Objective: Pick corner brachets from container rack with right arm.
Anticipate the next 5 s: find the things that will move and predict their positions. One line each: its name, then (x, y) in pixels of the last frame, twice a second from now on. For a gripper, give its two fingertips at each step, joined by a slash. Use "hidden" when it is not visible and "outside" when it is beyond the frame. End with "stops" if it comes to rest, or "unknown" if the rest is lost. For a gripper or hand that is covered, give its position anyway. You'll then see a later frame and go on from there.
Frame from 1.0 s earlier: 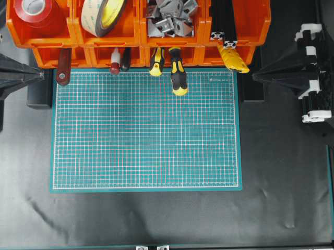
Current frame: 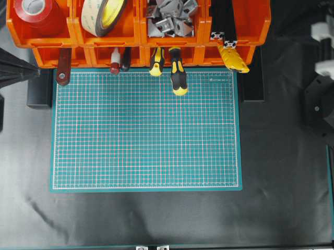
left gripper: (40, 71)/(40, 74) (39, 71)/(39, 74) (39, 71)/(39, 74) (39, 71)/(39, 74) (39, 71)/(39, 74) (38, 70)/(38, 73) (37, 69)/(37, 72) (36, 68)/(36, 71) (35, 68)/(35, 70) (34, 67)/(34, 70) (30, 66)/(30, 69)
right gripper: (275, 31)/(275, 34) (221, 22)/(222, 21) (188, 23)/(190, 18) (172, 17)/(175, 9) (164, 16)/(169, 5) (163, 15)/(169, 4) (163, 16)/(168, 5) (163, 15)/(167, 6) (164, 15)/(167, 7) (165, 15)/(167, 8) (170, 33)/(171, 25)

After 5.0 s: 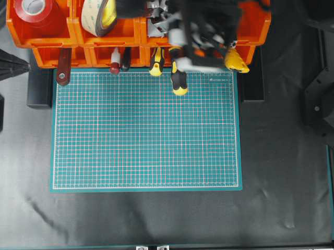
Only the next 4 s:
silver corner bracket: hidden hidden (201, 147) (175, 149) (156, 148) (152, 145) (149, 142) stops
right gripper: (168, 30)/(169, 23) (232, 109)/(231, 103) (205, 130)/(209, 138) (169, 141)/(176, 155) (154, 141)/(161, 156) (156, 136)/(162, 157) (158, 132)/(164, 158) (162, 134)/(169, 162) (167, 138)/(175, 166)

